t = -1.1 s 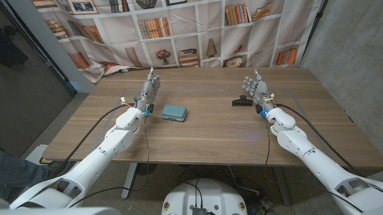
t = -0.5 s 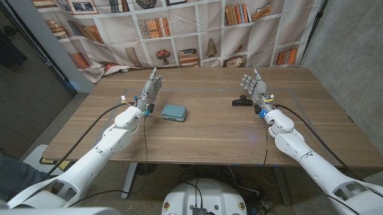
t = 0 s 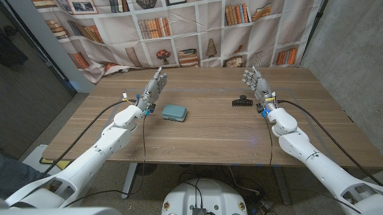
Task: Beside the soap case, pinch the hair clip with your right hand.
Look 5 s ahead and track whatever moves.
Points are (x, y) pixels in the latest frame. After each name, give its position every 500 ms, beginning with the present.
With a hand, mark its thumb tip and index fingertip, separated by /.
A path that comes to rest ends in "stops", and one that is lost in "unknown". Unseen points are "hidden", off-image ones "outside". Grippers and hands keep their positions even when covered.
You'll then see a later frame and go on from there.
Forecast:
left hand: (161, 67)/(166, 74) (162, 67)/(166, 73) (162, 67)/(166, 72) (163, 67)/(165, 71) (164, 68)/(166, 70) (165, 69)/(168, 72) (165, 70)/(168, 73) (163, 72)/(167, 75) (162, 74)/(166, 77) stops
right hand: (253, 67)/(245, 71) (251, 67)/(246, 70) (249, 67)/(247, 69) (246, 68)/(247, 69) (243, 70)/(245, 68) (240, 71)/(243, 67) (239, 73)/(242, 69) (238, 78)/(242, 72) (239, 83)/(242, 74) (240, 88)/(241, 77) (241, 93)/(241, 80)

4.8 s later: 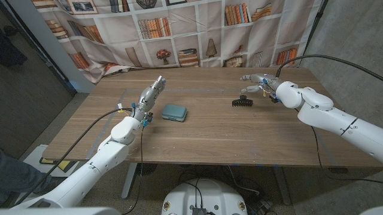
right hand: (241, 91)/(241, 79) (241, 96)/(241, 82) (239, 102)/(241, 87) (240, 102)/(241, 90) (242, 103)/(241, 92) (242, 104)/(242, 94) (242, 104)/(242, 94) (241, 104)/(243, 95) (240, 101)/(244, 95) (239, 97)/(244, 94) (239, 96)/(244, 93)

